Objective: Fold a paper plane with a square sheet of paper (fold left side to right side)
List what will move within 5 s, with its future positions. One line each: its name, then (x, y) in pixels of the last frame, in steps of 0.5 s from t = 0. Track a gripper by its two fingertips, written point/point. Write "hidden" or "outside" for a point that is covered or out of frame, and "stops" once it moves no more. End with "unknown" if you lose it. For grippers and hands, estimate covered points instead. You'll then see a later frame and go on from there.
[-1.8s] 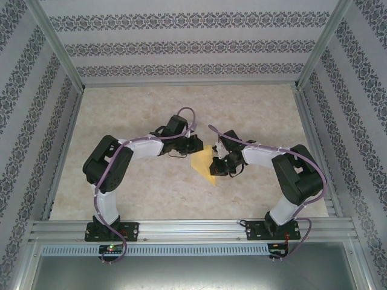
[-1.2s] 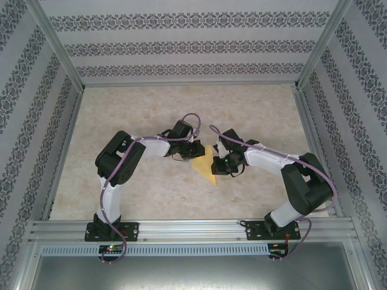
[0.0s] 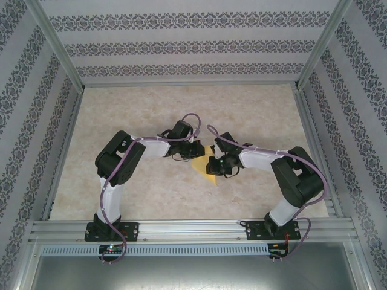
yellow folded paper: (204, 162) (204, 162) (204, 162) (204, 162) (203, 161) (203, 161) (204, 161) (204, 160) (205, 145) (207, 131) (208, 126)
robot's left gripper: (203, 154)/(204, 154) (204, 155)/(205, 155) (204, 155)/(205, 155) (202, 152)/(206, 151) (192, 145)/(198, 143) (192, 157)/(198, 154) (195, 155)/(202, 151) (202, 152)/(204, 151) (205, 140)/(205, 140) (204, 115)/(204, 115) (206, 113)/(206, 113)
robot's right gripper: (208, 173)/(208, 173) (211, 177)/(211, 177) (215, 180)/(215, 180) (218, 175)/(220, 176) (210, 157)/(217, 158) (209, 159)/(210, 159) (212, 156)/(212, 156) (213, 156)/(216, 157) (223, 146)/(234, 151) (215, 146)/(220, 150) (210, 142)/(211, 143)

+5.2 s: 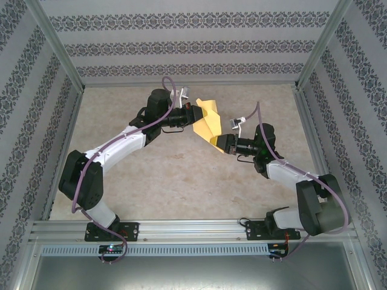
yellow folded paper: (208, 124) (213, 124) (210, 136) (208, 151) (209, 156) (209, 156) (209, 157) (205, 158) (202, 159) stops
robot's left gripper: (206, 114)/(206, 114) (178, 120)/(189, 118) (147, 132)/(162, 130) (140, 133)/(156, 130) (148, 138)/(163, 134) (182, 152)/(194, 147) (199, 153)/(207, 150) (197, 150)/(198, 150) (195, 153)/(195, 153) stops
robot's right gripper: (211, 141)/(211, 141) (217, 140)/(217, 140) (225, 147)/(225, 147) (219, 161)/(220, 157) (208, 187)/(218, 168) (213, 157)/(231, 152) (219, 149)/(233, 150) (216, 150)/(230, 152) (210, 143)/(216, 145) (208, 144)/(211, 146) (208, 146)/(210, 147)

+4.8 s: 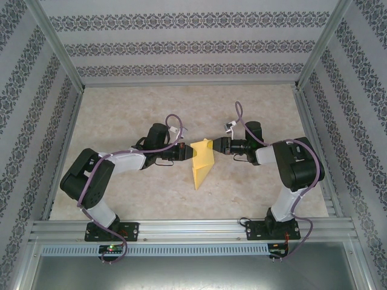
yellow folded paper: (202, 161) (203, 162) (206, 161) (207, 158) (207, 159) (206, 159) (206, 159) (209, 160) (211, 159) (215, 158) (216, 157)
robot's left gripper: (196, 154)/(196, 154) (196, 155)/(196, 155) (182, 150)/(192, 151) (192, 164)/(205, 171) (204, 167)/(219, 174) (203, 170)/(213, 176) (203, 172)/(207, 174) (205, 173)/(206, 173) (212, 167)/(212, 167) (217, 166)/(217, 166) (219, 165)/(219, 165)
robot's right gripper: (208, 145)/(210, 146) (210, 148)/(210, 148) (213, 146)/(213, 146) (212, 143)/(212, 143) (212, 145)/(213, 145) (212, 146)/(213, 146) (212, 146)/(212, 147) (218, 135)/(224, 138) (226, 145)/(233, 150) (221, 139)/(228, 147) (215, 135)/(222, 144)

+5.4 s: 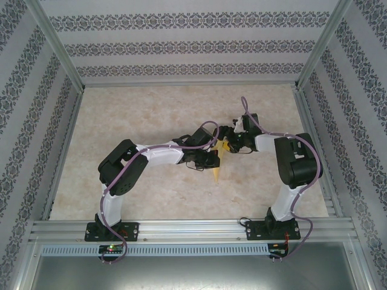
robot's right gripper: (212, 136)/(221, 145) (211, 137)/(221, 145) (210, 137)/(220, 145) (213, 130)/(222, 138) (226, 139)/(226, 139) (222, 143)/(222, 143) (221, 145)/(221, 145) (221, 145)/(221, 145) (224, 140)/(228, 142) (224, 148)/(232, 152) (217, 149)/(224, 153)

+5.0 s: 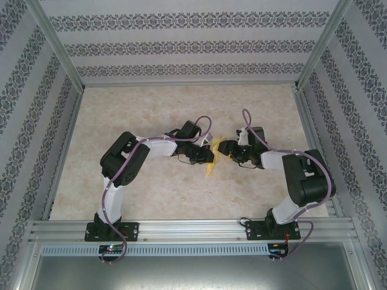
robot's left gripper: (214, 162)/(214, 162) (213, 162)/(215, 161) (209, 159)/(214, 157) (207, 157)/(213, 156) (209, 152)/(214, 151) (212, 151)/(213, 151) (212, 151)/(212, 151) stops
robot's right gripper: (217, 148)/(224, 153) (216, 150)/(222, 154) (216, 150)/(223, 155) (216, 150)/(223, 155) (216, 150)/(223, 155) (216, 150)/(223, 155) (216, 150)/(222, 155) (216, 150)/(223, 155) (216, 150)/(222, 155) (216, 150)/(222, 155) (222, 136)/(229, 144)

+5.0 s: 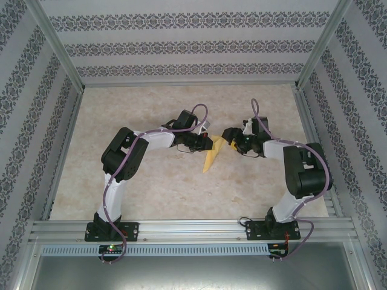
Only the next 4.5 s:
robot's right gripper: (222, 136)/(229, 143) (219, 133)/(226, 141) (217, 133)/(224, 140) (215, 135)/(224, 141) (215, 135)/(224, 141) (215, 135)/(224, 141) (215, 135)/(224, 141) (215, 135)/(224, 141) (221, 133)/(225, 137) (217, 140)/(223, 144)

